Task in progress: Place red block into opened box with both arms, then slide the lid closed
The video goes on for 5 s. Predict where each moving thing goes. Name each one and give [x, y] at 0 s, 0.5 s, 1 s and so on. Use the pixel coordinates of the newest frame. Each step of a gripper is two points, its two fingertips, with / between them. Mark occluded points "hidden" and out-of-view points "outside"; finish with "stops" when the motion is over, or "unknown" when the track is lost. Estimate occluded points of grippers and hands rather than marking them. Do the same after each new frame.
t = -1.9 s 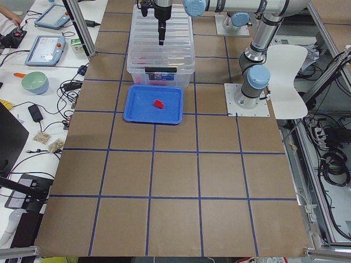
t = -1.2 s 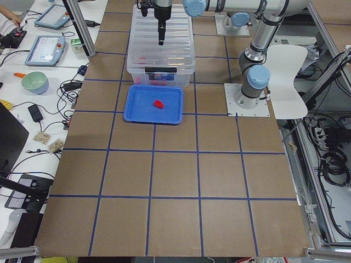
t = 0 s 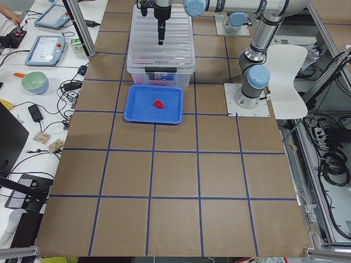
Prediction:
clear ribbed plastic lid: [161, 35] [161, 33] [162, 32] [162, 27] [162, 21] [162, 16] stops
robot's left gripper: [161, 45]/[161, 34] [161, 45]/[161, 34] [161, 45]/[161, 34] [161, 45]/[161, 34] [159, 50]/[160, 39] [159, 73]/[161, 60] [157, 90]/[160, 76] [152, 102]/[157, 89] [154, 106]/[159, 93] [156, 109]/[161, 96] [157, 108]/[160, 101]
robot's right gripper: [159, 2]/outside [158, 6]/outside [158, 6]/outside [159, 2]/outside outside outside outside outside outside outside outside

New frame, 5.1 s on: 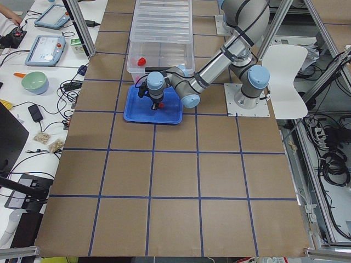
red block: [159, 104] [157, 102] [158, 83] [159, 63] [160, 51] hidden hidden hidden hidden hidden hidden
robot's left gripper: [157, 107]/[159, 102] [155, 105]/[157, 100] [153, 87]/[155, 82] [156, 60]/[157, 55] [160, 58]/[160, 53] [159, 65]/[160, 60] [158, 66]/[159, 59] [153, 60]/[154, 52] [151, 46]/[153, 35] [157, 44]/[158, 33] [158, 46]/[158, 35]

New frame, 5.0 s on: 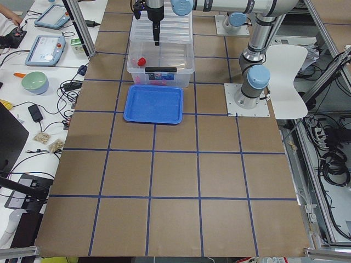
clear ribbed plastic lid: [162, 16] [162, 16] [162, 16] [162, 19] [162, 22] [162, 26] [161, 31] [161, 35] stops
robot's right gripper: outside outside outside outside outside outside [164, 4]/outside [164, 7]/[163, 0] outside outside outside

